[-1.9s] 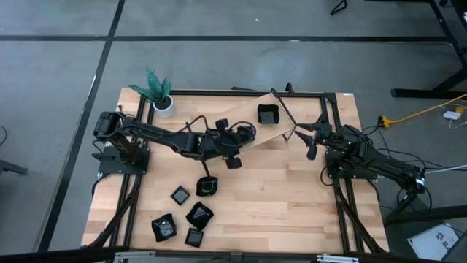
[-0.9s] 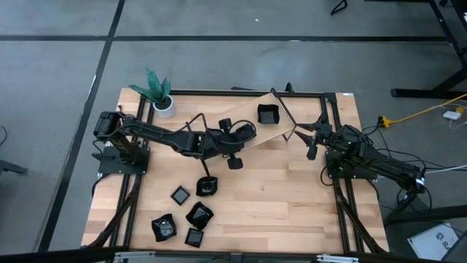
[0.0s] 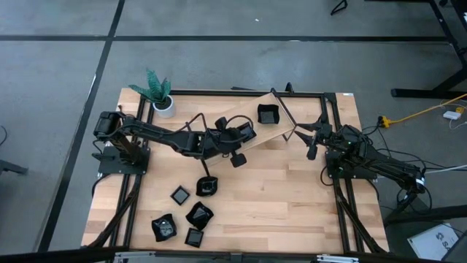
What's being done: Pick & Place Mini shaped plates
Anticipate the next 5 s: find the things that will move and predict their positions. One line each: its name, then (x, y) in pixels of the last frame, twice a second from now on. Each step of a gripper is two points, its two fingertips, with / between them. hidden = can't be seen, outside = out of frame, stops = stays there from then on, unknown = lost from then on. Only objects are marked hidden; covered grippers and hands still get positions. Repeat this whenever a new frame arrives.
robot's left gripper: (246, 135)/(247, 135) (246, 133)/(247, 136) (245, 132)/(247, 137) (248, 156)/(248, 161) (225, 185)/(225, 190) (197, 204)/(197, 208) (180, 196)/(182, 200) (170, 190)/(171, 194) (177, 189)/(176, 193) (180, 199)/(179, 204) (179, 201)/(177, 206)

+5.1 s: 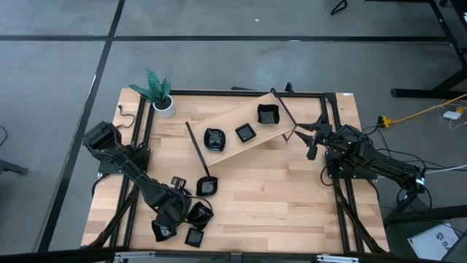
small black square plate: (181, 195) (182, 194) (184, 195) (194, 194) (213, 184) (231, 155) (244, 135) (251, 135) (250, 133) (248, 131) (247, 129)
robot's left gripper: (180, 200)/(178, 205) (180, 200)/(179, 202) (182, 202)/(182, 202) (189, 202)/(189, 202) (209, 193)/(209, 193) (229, 160)/(229, 160) (243, 139)/(243, 139) (249, 145)/(249, 145) (247, 139)/(247, 139) (245, 135)/(245, 135) (243, 133)/(243, 133)

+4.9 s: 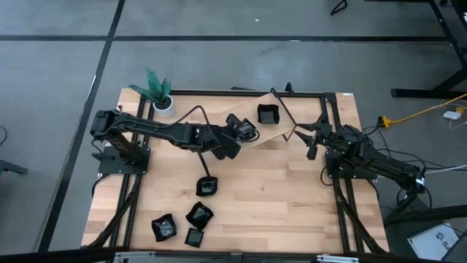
robot's left gripper: (242, 133)/(242, 133) (244, 130)/(244, 131) (242, 129)/(242, 129) (247, 134)/(247, 134) (247, 131)/(247, 131) (246, 130)/(247, 133) (246, 134)/(247, 138) (253, 136)/(254, 141) (255, 142)/(255, 145) (258, 130)/(259, 133) (249, 130)/(250, 133)

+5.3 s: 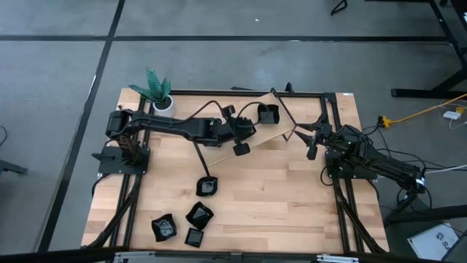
robot's left gripper: (247, 124)/(248, 127) (248, 124)/(249, 128) (244, 124)/(245, 128) (242, 128)/(243, 131) (241, 129)/(242, 132) (241, 130)/(242, 134) (248, 124)/(249, 127) (242, 130)/(243, 133) (239, 129)/(240, 132) (243, 132)/(243, 135) (241, 161)/(241, 164)

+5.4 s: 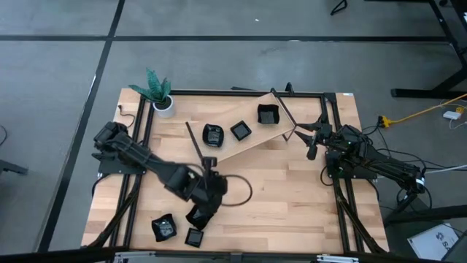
robot's left gripper: (223, 179)/(223, 183) (203, 205)/(203, 208) (200, 222)/(200, 226) (201, 223)/(201, 232) (203, 219)/(204, 228) (201, 217)/(202, 226) (201, 220)/(201, 224) (201, 223)/(201, 223) (204, 225)/(204, 225) (219, 222)/(219, 222) (240, 198)/(240, 198)

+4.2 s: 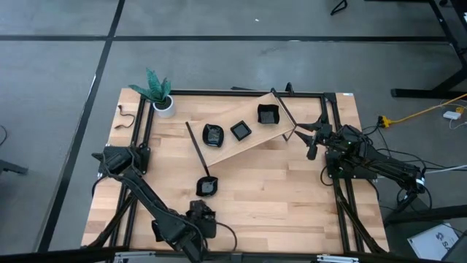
robot's left gripper: (207, 225)/(207, 226) (229, 216)/(229, 216) (245, 187)/(245, 187) (250, 148)/(250, 149) (250, 131)/(250, 131) (242, 133)/(242, 133) (241, 130)/(242, 131) (240, 128)/(243, 132) (249, 134)/(252, 140) (252, 143)/(254, 149) (250, 165)/(251, 171)

